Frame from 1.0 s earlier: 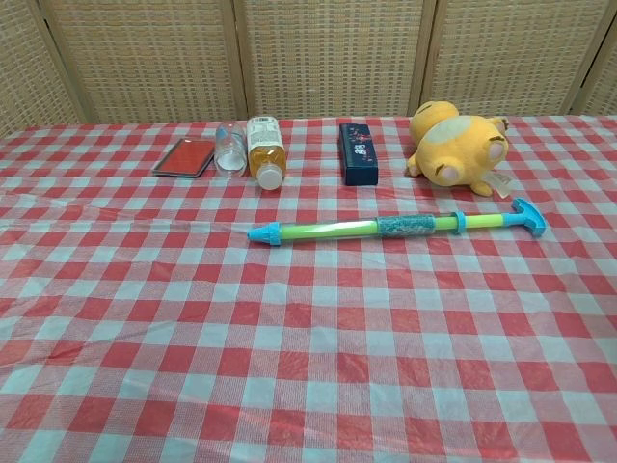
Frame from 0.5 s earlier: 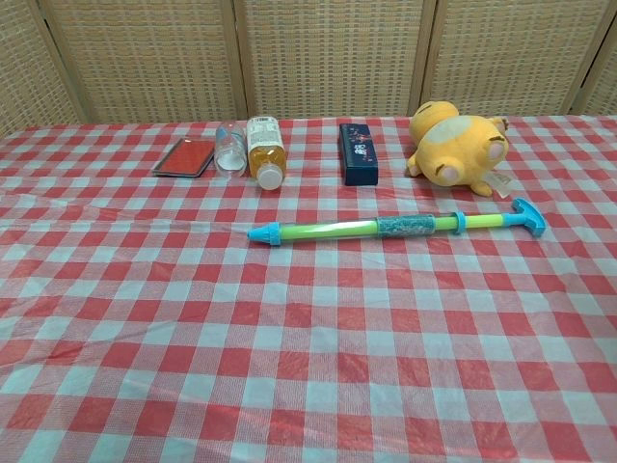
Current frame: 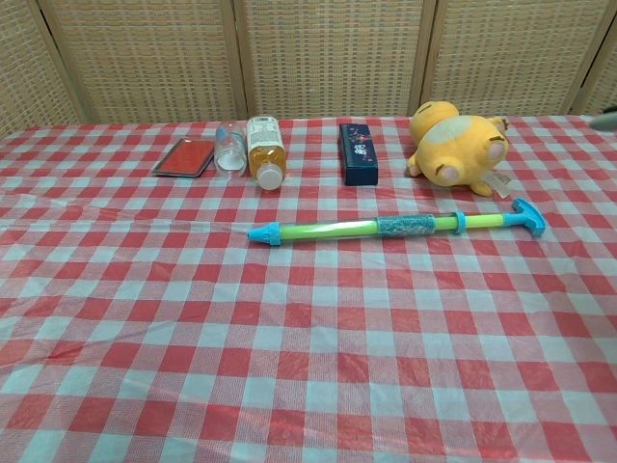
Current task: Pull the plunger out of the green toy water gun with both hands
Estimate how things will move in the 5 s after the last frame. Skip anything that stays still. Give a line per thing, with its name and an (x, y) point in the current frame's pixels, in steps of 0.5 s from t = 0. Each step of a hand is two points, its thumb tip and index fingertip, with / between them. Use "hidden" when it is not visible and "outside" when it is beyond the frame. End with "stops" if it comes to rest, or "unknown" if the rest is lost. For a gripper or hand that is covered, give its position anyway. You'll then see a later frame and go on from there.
green and blue toy water gun: (397, 226) (397, 226) (397, 226) (398, 225) (398, 225) (387, 231) (387, 231) (389, 232) (395, 237) (381, 213) (365, 186)
right robot hand: (590, 123)/(603, 53) (535, 156)/(510, 95) (530, 186)/(523, 163) (534, 210)/(528, 197) (533, 224)/(525, 211) (521, 217)/(511, 203) (504, 219)/(496, 205) (506, 230)/(501, 214) (515, 235)/(511, 221) (505, 206)/(503, 191) (489, 179)/(490, 164)

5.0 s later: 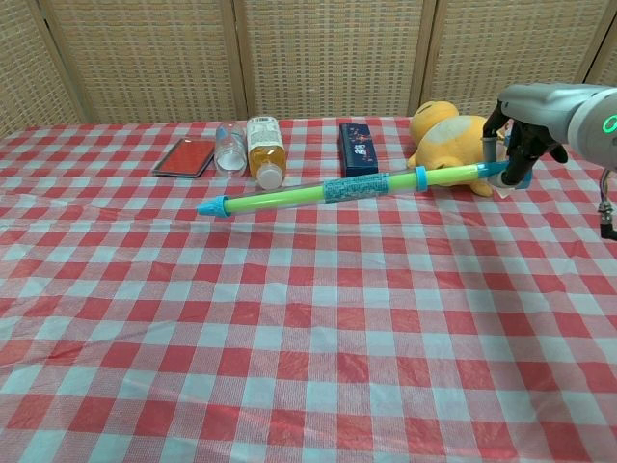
green and blue toy water gun: (365, 186) (354, 185) (355, 184) (350, 187) (346, 190) (347, 188) (354, 185) (352, 179) (351, 179) (347, 162) (346, 166)
left robot hand: outside (10, 171)/(36, 75) (116, 179)/(142, 114) (164, 202)/(181, 156) (194, 214)/(207, 176) (210, 221)/(220, 193) (214, 216)/(219, 192) (191, 207)/(195, 185) (157, 210)/(161, 186) (121, 191)/(125, 168) (105, 200)/(110, 176)
right robot hand: (489, 179)/(490, 164) (477, 178)/(479, 164) (479, 178)/(480, 164) (474, 180)/(474, 166) (472, 183)/(473, 167) (476, 181)/(476, 166) (485, 180)/(485, 164) (510, 178)/(512, 163) (548, 176)/(550, 161) (581, 165)/(581, 149) (601, 162)/(601, 146)

